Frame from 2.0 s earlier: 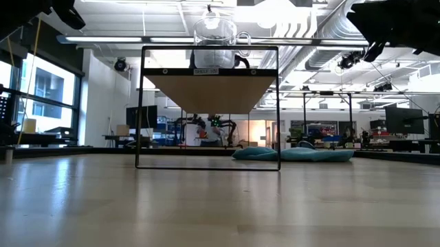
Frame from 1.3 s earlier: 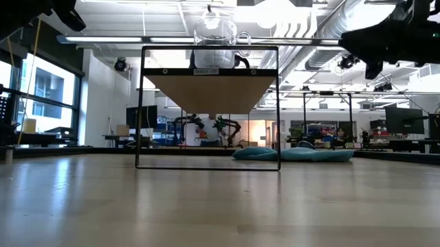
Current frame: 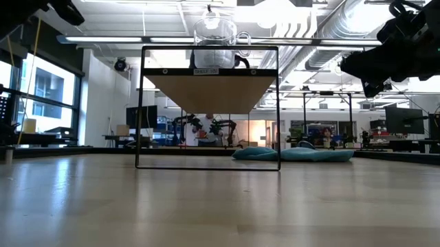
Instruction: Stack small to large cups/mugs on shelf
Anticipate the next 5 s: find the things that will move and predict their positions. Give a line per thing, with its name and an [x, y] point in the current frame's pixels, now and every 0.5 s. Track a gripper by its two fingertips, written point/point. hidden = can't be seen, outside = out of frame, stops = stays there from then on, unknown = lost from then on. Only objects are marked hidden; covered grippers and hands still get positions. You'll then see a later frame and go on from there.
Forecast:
robot's left gripper: outside outside outside outside [113, 22]/[105, 14] [115, 47]/[108, 41] [112, 58]/[103, 53] [114, 61]/[105, 55] [114, 61]/[106, 55] [115, 65]/[109, 56] [114, 61]/[106, 56]

